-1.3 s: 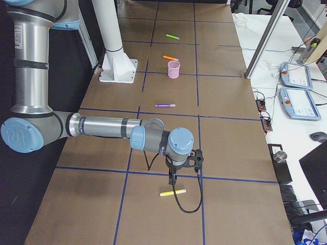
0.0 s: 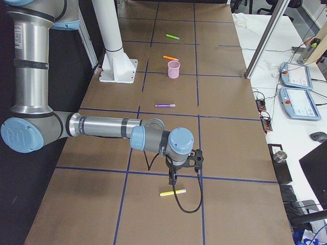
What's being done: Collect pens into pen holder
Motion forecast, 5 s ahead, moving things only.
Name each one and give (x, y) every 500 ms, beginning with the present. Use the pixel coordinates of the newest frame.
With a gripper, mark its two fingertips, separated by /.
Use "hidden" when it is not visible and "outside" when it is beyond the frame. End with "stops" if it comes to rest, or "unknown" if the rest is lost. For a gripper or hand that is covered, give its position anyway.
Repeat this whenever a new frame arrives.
robot's left gripper: outside outside outside outside/(188, 4) (191, 14)/(189, 18) (189, 22)/(187, 26) (183, 30)/(181, 35) (180, 34)/(178, 38) (178, 36)/(176, 40) stops
robot's right gripper: (173, 160)/(172, 179) (175, 159)/(174, 178) (181, 155)/(181, 174) (187, 150)/(189, 169) stops

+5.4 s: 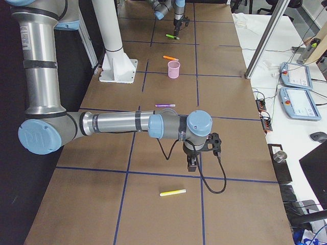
green highlighter pen: (173, 37) (172, 37) (172, 37) (174, 35) (177, 35) (182, 36) (185, 38) (183, 44) (181, 50) (179, 56) (177, 61)
robot's left gripper: (176, 36)/(174, 40) (175, 37)/(173, 41) (174, 39)/(173, 40) (175, 37)/(174, 38) (184, 34)/(183, 34) (191, 33)/(190, 33) (187, 41)/(186, 41) (180, 51)/(179, 51) (180, 54)/(178, 54) (184, 55)/(183, 55) (183, 59)/(182, 59)

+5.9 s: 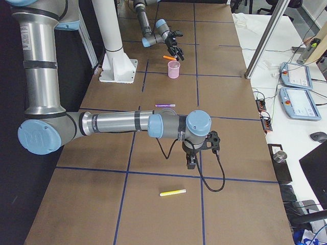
robot's left gripper: (182, 62)/(179, 62) (184, 57)/(177, 57) (191, 46)/(185, 46) (194, 37)/(190, 37) (196, 28)/(193, 29) stops
robot's right gripper: (187, 146)/(189, 164) (187, 147)/(189, 165) (183, 154)/(186, 172) (179, 179)/(184, 197) (178, 183)/(181, 200) (177, 181)/(181, 198) (180, 182)/(184, 199) (180, 182)/(184, 199) (179, 183)/(183, 199) (179, 184)/(182, 198) (179, 188)/(181, 194)

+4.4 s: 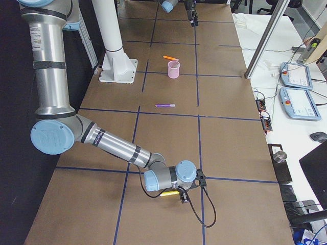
yellow highlighter pen: (173, 193) (173, 193) (172, 193) (172, 193) (179, 182) (188, 154) (200, 116) (200, 88) (194, 67) (189, 52) (185, 54)
robot's left gripper: (196, 28)/(193, 28) (196, 28)/(193, 28) (196, 28)/(193, 29) (196, 28)/(193, 29) (196, 28)/(193, 29) (195, 30)/(191, 32) (189, 35)/(186, 38) (183, 41)/(179, 45) (180, 45)/(176, 50) stops
robot's right gripper: (179, 184)/(182, 198) (179, 187)/(181, 194) (179, 188)/(181, 194) (179, 189)/(180, 193) (182, 181)/(183, 184) (199, 151)/(200, 154) (211, 102)/(212, 105) (211, 65)/(212, 67) (200, 48)/(201, 50) (192, 46)/(193, 48) (188, 47)/(189, 49)

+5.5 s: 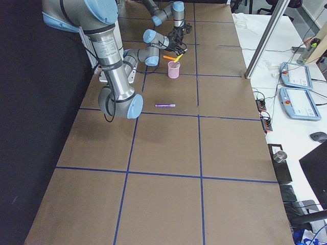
yellow highlighter pen: (180, 56) (178, 59) (175, 63) (174, 66) stops
orange highlighter pen: (171, 58) (171, 58) (171, 58) (171, 58) (171, 58) (171, 58) (171, 58) (171, 58) (171, 58) (171, 58) (172, 51)
robot's left gripper: (180, 46)/(176, 51) (180, 46)/(176, 51) (180, 46)/(176, 51) (180, 47)/(176, 52) (178, 49)/(174, 53) (176, 53)/(172, 58) (175, 56)/(171, 61) (174, 56)/(170, 62) (174, 57)/(170, 62) stops
robot's right gripper: (183, 51)/(184, 53) (182, 54)/(183, 55) (180, 54)/(183, 58) (177, 48)/(183, 55) (181, 50)/(187, 57) (183, 62)/(188, 70) (183, 68)/(186, 77) stops

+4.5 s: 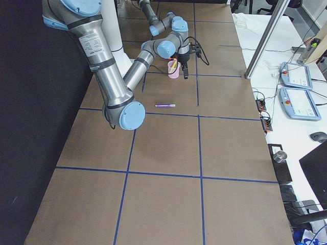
orange highlighter pen: (171, 58) (172, 51) (174, 44) (175, 39) hidden hidden (177, 58) (176, 61) (175, 64) (174, 66) (174, 67)
robot's left gripper: (173, 60)/(172, 61) (173, 59)/(173, 60) (179, 47)/(179, 48) (180, 40)/(179, 40) (183, 47)/(182, 47) (177, 53)/(175, 53) (176, 57)/(174, 57) (181, 57)/(180, 56) (182, 59)/(180, 59) (179, 62)/(178, 62) (181, 61)/(175, 59)
robot's right gripper: (184, 69)/(186, 79) (184, 69)/(186, 79) (184, 70)/(186, 80) (184, 74)/(185, 84) stops

